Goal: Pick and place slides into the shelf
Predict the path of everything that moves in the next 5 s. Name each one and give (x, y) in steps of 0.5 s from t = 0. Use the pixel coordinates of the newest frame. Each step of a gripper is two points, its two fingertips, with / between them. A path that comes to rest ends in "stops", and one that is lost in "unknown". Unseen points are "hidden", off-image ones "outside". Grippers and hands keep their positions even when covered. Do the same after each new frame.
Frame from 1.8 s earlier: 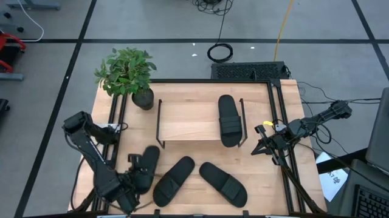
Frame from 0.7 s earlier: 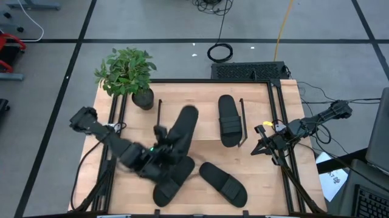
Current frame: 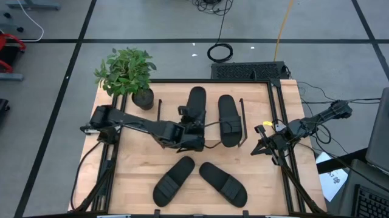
black slide sandal: (195, 114) (201, 113) (200, 114) (201, 114) (203, 114) (204, 117) (205, 120) (206, 121) stops
black slide sandal: (230, 121) (230, 121) (230, 121) (230, 120) (231, 120) (232, 123) (233, 128) stops
wooden shelf with black frame: (201, 122) (201, 122) (201, 122) (202, 121) (203, 121) (204, 124) (204, 128) stops
robot's left gripper: (195, 114)/(195, 115) (203, 112)/(203, 113) (199, 113)/(199, 113) (202, 116)/(202, 116) (204, 116)/(204, 120) (203, 113)/(204, 122) (205, 119)/(206, 129) (205, 113)/(206, 128) (206, 114)/(207, 131) (207, 115)/(208, 133) (206, 129)/(206, 146)

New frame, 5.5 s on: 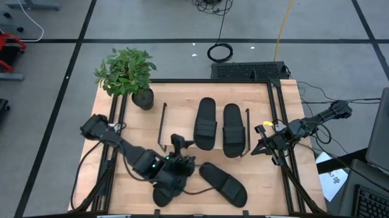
robot's left gripper: (195, 141)/(195, 155) (194, 183)/(194, 184) (209, 151)/(209, 151) (164, 140)/(164, 140) (156, 147)/(156, 147) (157, 143)/(157, 143) (157, 143)/(157, 144) (157, 143)/(157, 144) (157, 143)/(157, 144) (157, 144)/(157, 145) (160, 145)/(160, 145)
robot's right gripper: (252, 154)/(252, 154) (253, 154)/(253, 154) (252, 154)/(252, 154) (252, 153)/(252, 153) (250, 158)/(250, 158) (237, 166)/(237, 166) (231, 168)/(231, 168) (231, 161)/(231, 161) (227, 156)/(227, 156) (226, 159)/(226, 159) (234, 175)/(234, 175)

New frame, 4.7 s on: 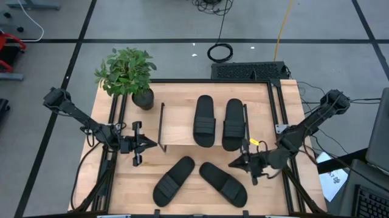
robot's left gripper: (157, 144)/(157, 146) (162, 140)/(162, 140) (161, 137)/(161, 137) (161, 140)/(161, 141) stops
robot's right gripper: (228, 165)/(228, 165) (230, 171)/(230, 171) (238, 161)/(238, 161) (245, 167)/(245, 167) (238, 175)/(238, 174) (234, 201)/(231, 191) (236, 198)/(235, 187) (232, 204)/(230, 195) (234, 205)/(231, 195) (236, 200)/(233, 190) (229, 183)/(228, 175)

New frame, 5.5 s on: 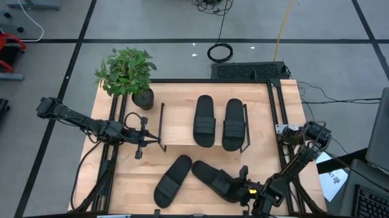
black slide sandal: (217, 182) (218, 184) (220, 166) (219, 160) (218, 166) (219, 169) stops
robot's right gripper: (226, 182)/(226, 182) (228, 181)/(228, 181) (229, 162)/(229, 162) (228, 159)/(228, 159) (227, 173)/(227, 171) (229, 181)/(230, 175) (241, 184)/(242, 178) (235, 180)/(236, 174) (231, 189)/(230, 183) (231, 190)/(230, 183) (224, 186)/(223, 179)

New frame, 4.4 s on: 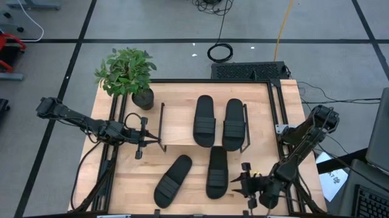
robot's left gripper: (162, 140)/(161, 141) (162, 140)/(161, 141) (162, 140)/(161, 141) (162, 140)/(161, 141) (162, 140)/(161, 141) (157, 152)/(157, 153) (158, 127)/(158, 128) (145, 149)/(145, 151) (166, 138)/(167, 139) (155, 166)/(156, 168) (165, 182)/(165, 183)
robot's right gripper: (232, 190)/(231, 183) (226, 188)/(225, 181) (223, 174)/(223, 167) (224, 198)/(222, 191) (221, 195)/(219, 190) (238, 202)/(234, 197) (247, 156)/(245, 151) (255, 150)/(253, 145) (253, 157)/(250, 152) stops

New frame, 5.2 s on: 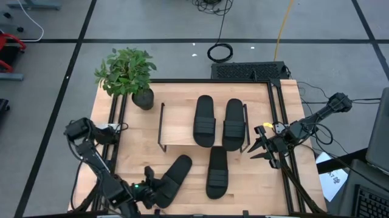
black slide sandal: (173, 181) (173, 181) (173, 181) (173, 181) (175, 177) (182, 171) (187, 164) (189, 153) (190, 148) stops
robot's left gripper: (167, 181)/(167, 183) (166, 183)/(164, 193) (167, 189)/(163, 200) (170, 186)/(166, 194) (176, 176)/(173, 182) (180, 173)/(180, 174) (187, 164)/(187, 164) (190, 153)/(190, 153) (190, 147)/(190, 147) (190, 147)/(190, 150) (193, 148)/(193, 157)

